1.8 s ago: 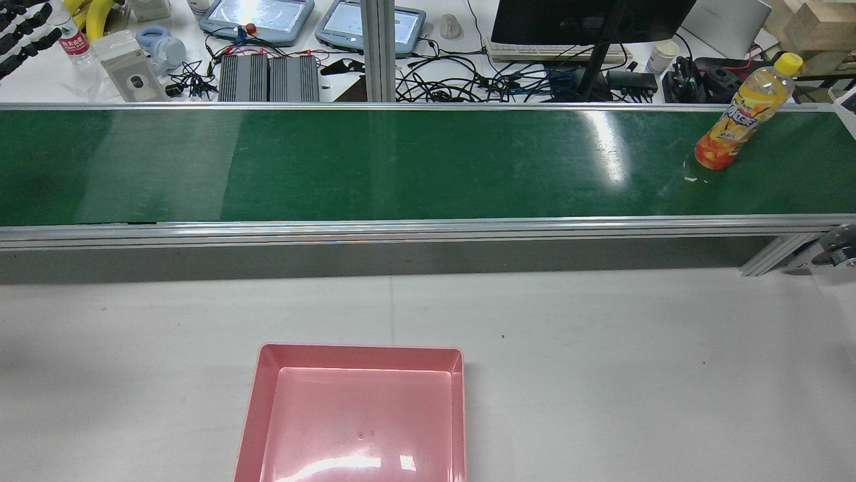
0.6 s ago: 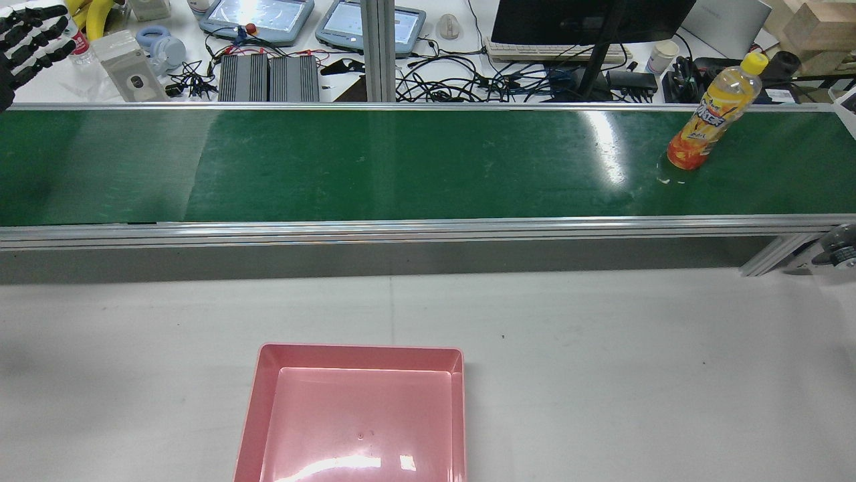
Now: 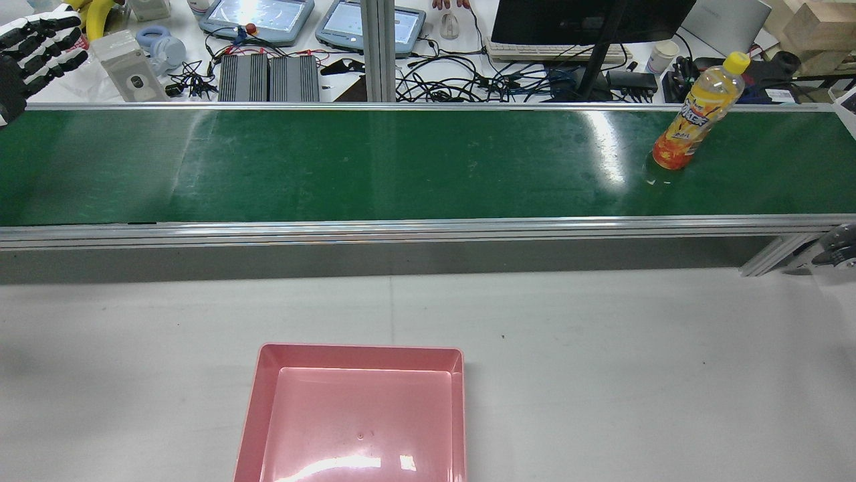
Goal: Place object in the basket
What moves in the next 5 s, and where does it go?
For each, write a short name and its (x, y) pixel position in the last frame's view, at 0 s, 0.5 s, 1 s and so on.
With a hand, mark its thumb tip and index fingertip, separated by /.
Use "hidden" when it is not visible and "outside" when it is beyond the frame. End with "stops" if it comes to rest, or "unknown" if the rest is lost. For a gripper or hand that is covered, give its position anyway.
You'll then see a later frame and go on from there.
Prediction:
orange drink bottle with yellow cap: (698, 114) (685, 114) (672, 114) (659, 114) (645, 113) (632, 112) (617, 112) (603, 112) (590, 112) (576, 112) (563, 112)
black and white robot hand: (4, 125)/(79, 20) (9, 128)/(84, 24) (13, 131)/(88, 28) (18, 134)/(93, 32) (21, 135)/(94, 35) (20, 135)/(94, 34) (26, 136)/(92, 31) (28, 146)/(90, 42) (25, 146)/(88, 43) stops
human hand: (468, 7)/(459, 5) (468, 15)/(459, 16) (468, 23)/(460, 26) (468, 28)/(460, 32) (468, 28)/(460, 32) (470, 28)/(461, 32) (471, 28)/(461, 31) (472, 17)/(457, 25) outside outside outside

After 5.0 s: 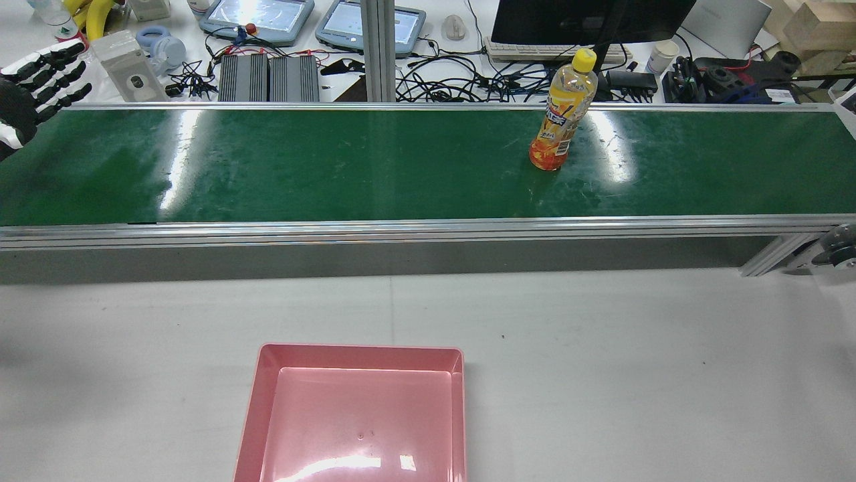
orange drink bottle with yellow cap: (562, 112) (548, 112) (535, 112) (520, 112) (506, 112) (493, 112) (478, 112) (464, 112) (450, 112) (435, 112) (420, 111)

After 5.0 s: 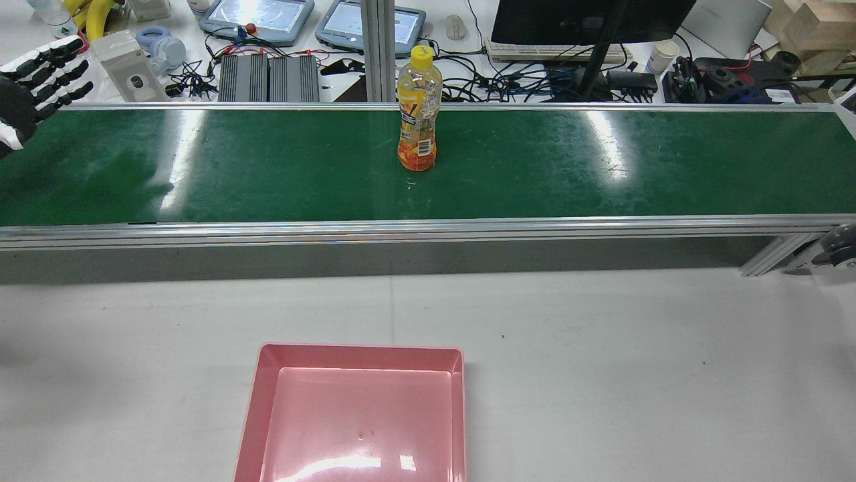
orange drink bottle with yellow cap: (419, 111) (404, 111) (389, 111) (374, 111) (360, 111) (345, 111) (330, 111) (313, 111) (299, 111) (283, 110) (268, 109)
black and white robot hand: (20, 149)/(82, 42) (21, 149)/(82, 42) (20, 149)/(82, 42) (26, 147)/(86, 39) (33, 145)/(92, 37) (39, 144)/(97, 35) (88, 138)/(143, 33) (137, 142)/(187, 39) (170, 144)/(213, 45) (201, 140)/(233, 48) (229, 135)/(250, 52)

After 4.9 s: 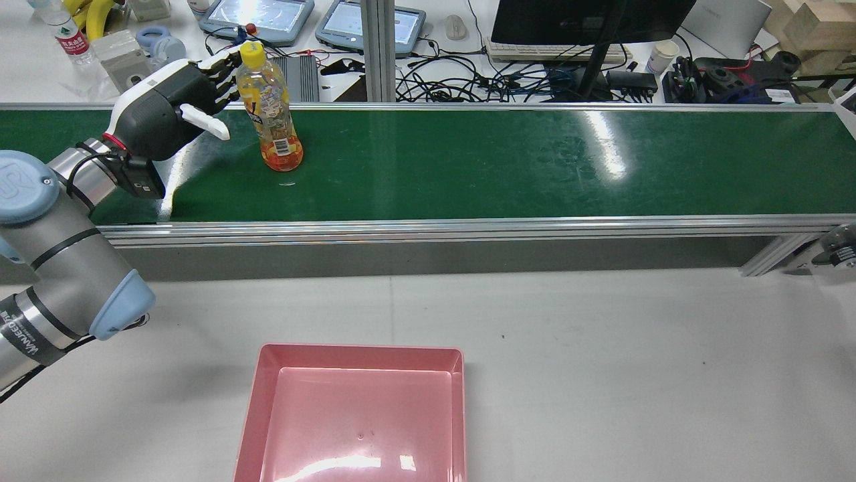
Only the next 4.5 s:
orange drink bottle with yellow cap: (270, 110) (260, 108) (249, 105) (239, 103) (233, 108) (235, 139) (253, 215) (272, 291) (279, 340) (277, 360)
black and white robot hand: (227, 137)/(249, 51) (236, 130)/(255, 56) (244, 124)/(261, 61) (252, 117)/(267, 66) (246, 125)/(271, 69) (245, 159)/(280, 97) (258, 242)/(302, 174) (272, 325)/(324, 250) (285, 374)/(333, 299) (250, 422)/(354, 295)

